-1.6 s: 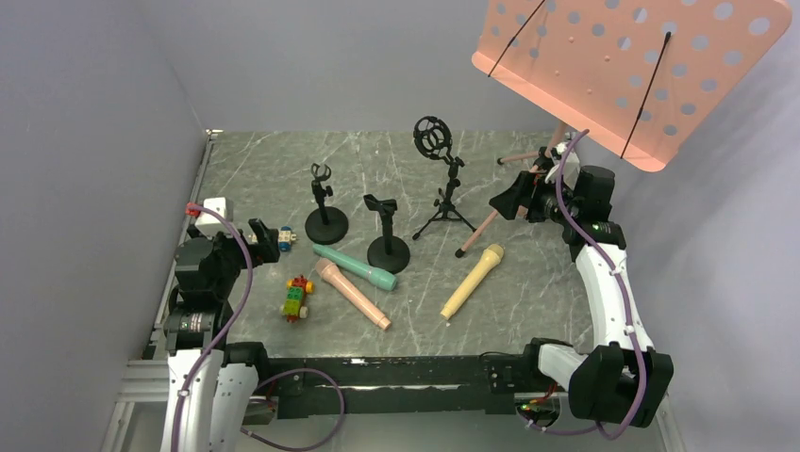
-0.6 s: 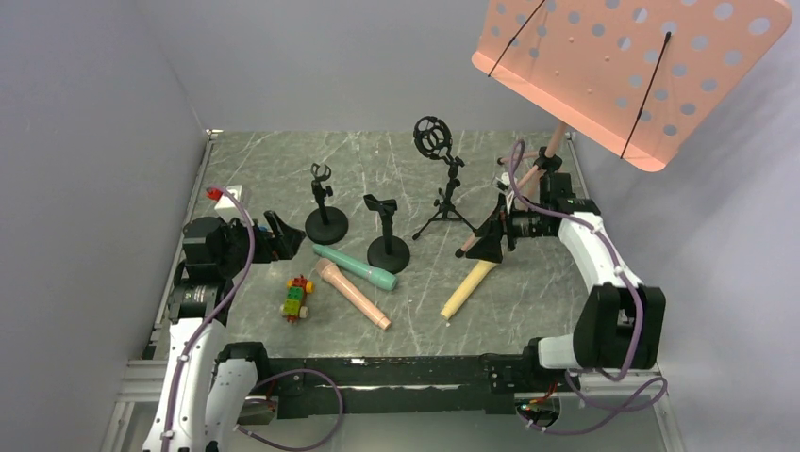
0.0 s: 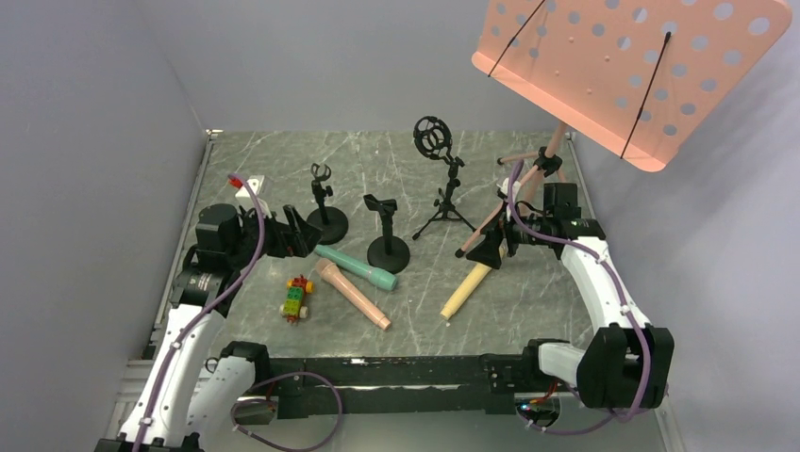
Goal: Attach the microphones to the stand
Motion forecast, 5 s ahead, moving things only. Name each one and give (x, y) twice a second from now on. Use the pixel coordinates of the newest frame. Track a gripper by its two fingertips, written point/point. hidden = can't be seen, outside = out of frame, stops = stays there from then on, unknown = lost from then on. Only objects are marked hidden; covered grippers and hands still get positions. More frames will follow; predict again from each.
black round-base microphone stand with ring clip: (325, 211) (325, 211) (325, 211) (325, 211) (325, 211) (325, 211) (325, 211) (320, 206) (305, 196) (338, 251) (403, 284)
robot's left gripper: (293, 228)/(323, 231) (301, 225)/(332, 230) (309, 219)/(342, 225) (307, 202)/(346, 199) (292, 177)/(331, 175) (307, 178)/(333, 180) (312, 187)/(327, 188) (314, 186)/(321, 187) (295, 173)/(303, 175) (318, 236)/(324, 242) (406, 257)/(409, 263)

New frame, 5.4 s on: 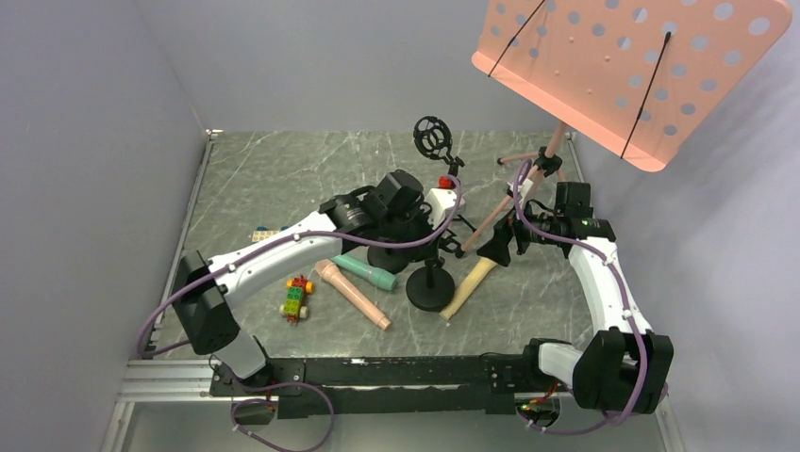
pink microphone: (351, 292) (351, 292) (351, 292) (351, 292) (351, 292) (351, 292) (351, 292) (351, 292) (350, 295) (346, 292) (338, 273)
robot's left gripper: (433, 249)/(437, 255) (431, 236)/(445, 261) (423, 215)/(443, 250) (391, 257)/(405, 291) (376, 266)/(401, 286) (351, 297)/(378, 283) (341, 301)/(368, 287) (339, 292)/(359, 281) (337, 295)/(350, 287) (333, 288)/(343, 282) (333, 261)/(345, 259)
robot's right gripper: (478, 251)/(494, 227) (478, 250)/(494, 227) (487, 251)/(503, 227) (476, 277)/(479, 243) (477, 277)/(487, 246) stops

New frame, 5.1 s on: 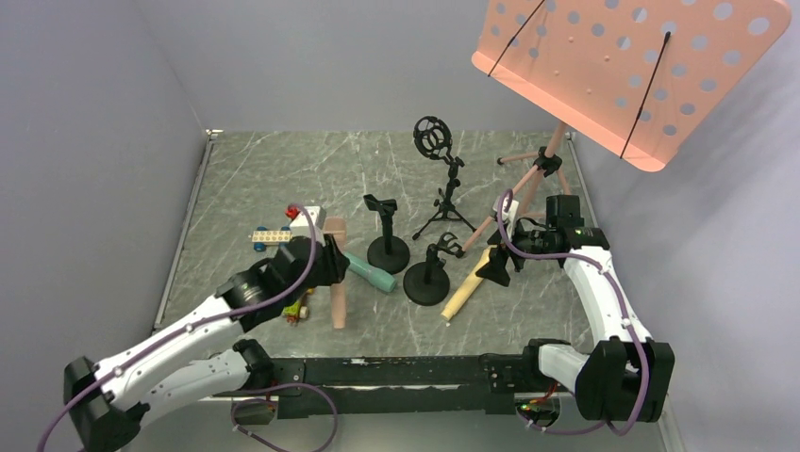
pink microphone: (336, 270) (376, 240) (397, 212) (430, 187) (435, 171) (433, 173) (430, 186) (432, 187) (411, 202) (389, 214) (383, 218)
robot's left gripper: (335, 259)/(347, 260) (379, 235)/(387, 246) (403, 200)/(409, 215) (439, 183)/(445, 197) (447, 173)/(454, 185) (441, 168)/(455, 197) (448, 173)/(454, 200) (452, 183)/(456, 201) (431, 190)/(436, 209) (403, 203)/(409, 222) (399, 206)/(406, 225)
robot's right gripper: (476, 272)/(487, 243) (476, 273)/(486, 243) (477, 248)/(484, 210) (446, 236)/(441, 203) (432, 230)/(428, 216) (434, 233)/(430, 220) (436, 239)/(434, 226) (437, 241)/(435, 227) (449, 243)/(447, 204) (465, 236)/(465, 228) (461, 241)/(461, 241)

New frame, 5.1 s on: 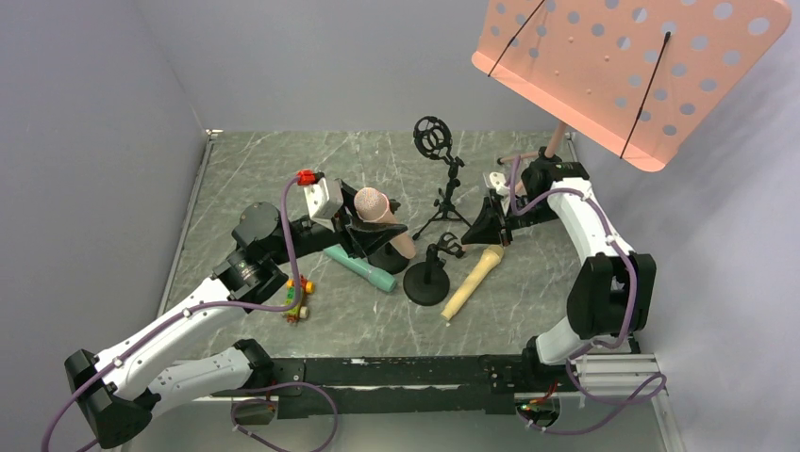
pink microphone: (382, 218) (384, 218) (388, 219) (392, 219) (403, 211) (418, 202) (426, 201) (429, 205) (429, 211) (427, 216) (431, 221)
robot's left gripper: (399, 206)/(406, 225) (400, 206)/(407, 225) (404, 206)/(411, 225) (406, 205)/(413, 224) (418, 199)/(425, 216) (434, 186)/(442, 202) (444, 193)/(451, 208) (443, 193)/(451, 208) (442, 201)/(449, 216) (439, 203)/(447, 217) (438, 210)/(445, 222)
robot's right gripper: (461, 241)/(461, 241) (455, 242)/(455, 242) (453, 239)/(453, 239) (452, 245)/(452, 245) (451, 250)/(451, 249) (451, 254)/(450, 251) (451, 256)/(449, 250) stops

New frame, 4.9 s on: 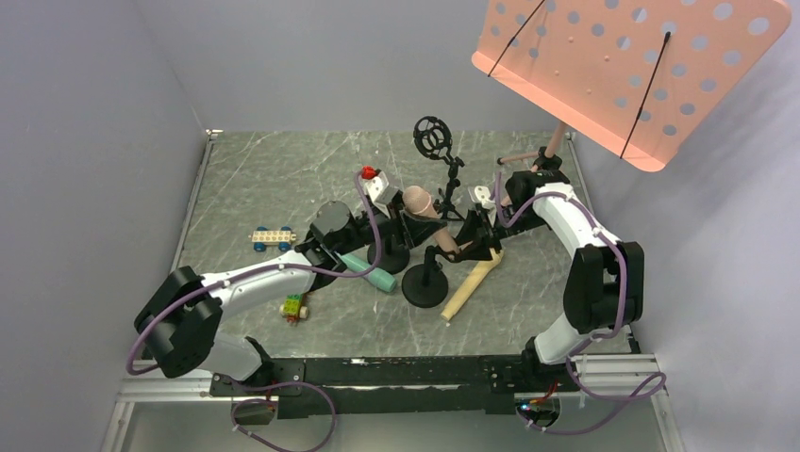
pink microphone: (430, 220) (436, 228) (441, 235) (441, 237) (439, 241) (439, 243) (439, 243) (439, 243) (440, 245) (447, 248) (428, 242)
teal microphone: (359, 266) (359, 266) (359, 266) (359, 266) (359, 266) (359, 266) (359, 266) (359, 266) (359, 268) (354, 271) (346, 278)
robot's left gripper: (439, 209)/(446, 222) (441, 222)/(447, 232) (446, 228)/(451, 238) (447, 233)/(453, 243) (437, 225)/(454, 249) (410, 207)/(429, 239) (388, 270)/(403, 299) (420, 248)/(432, 273) (428, 259)/(433, 272) (431, 268)/(432, 270) (424, 262)/(425, 266)
robot's right gripper: (454, 261)/(450, 247) (465, 258)/(462, 239) (469, 256)/(468, 237) stops

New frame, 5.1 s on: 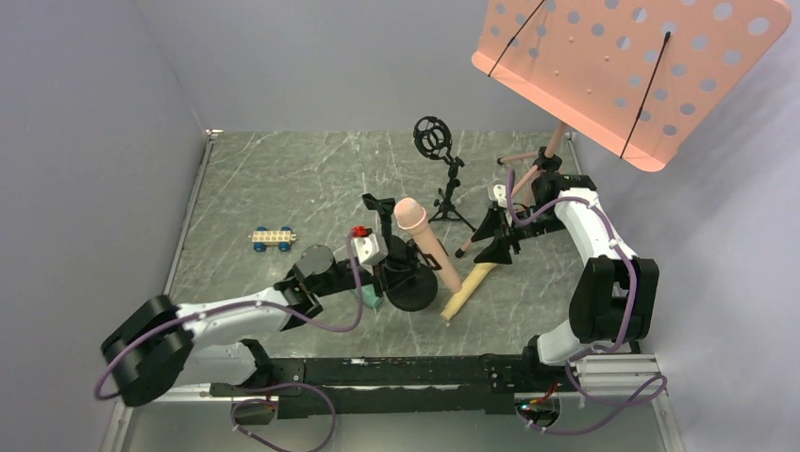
black round-base microphone stand with ring clip: (411, 280) (338, 238) (314, 181) (308, 164) (312, 169) stops
pink microphone: (426, 241) (337, 178) (306, 128) (302, 112) (307, 118) (311, 124) stops
robot's left gripper: (420, 263)/(421, 267) (336, 219)/(339, 221) (302, 164)/(306, 164) (304, 147)/(307, 148) (304, 153)/(314, 154) (284, 156)/(313, 158) (270, 205)/(295, 194) (307, 245)/(333, 233) (324, 280)/(352, 264) (336, 296)/(363, 278) (348, 292)/(357, 287)
robot's right gripper: (474, 260)/(471, 241) (474, 260)/(471, 240) (474, 260)/(471, 241) (474, 261)/(471, 241) (474, 261)/(471, 242) (474, 261)/(471, 242) (464, 261)/(461, 239) (425, 266)/(421, 239) (441, 274)/(437, 245) (448, 274)/(446, 246) (450, 275)/(447, 246)

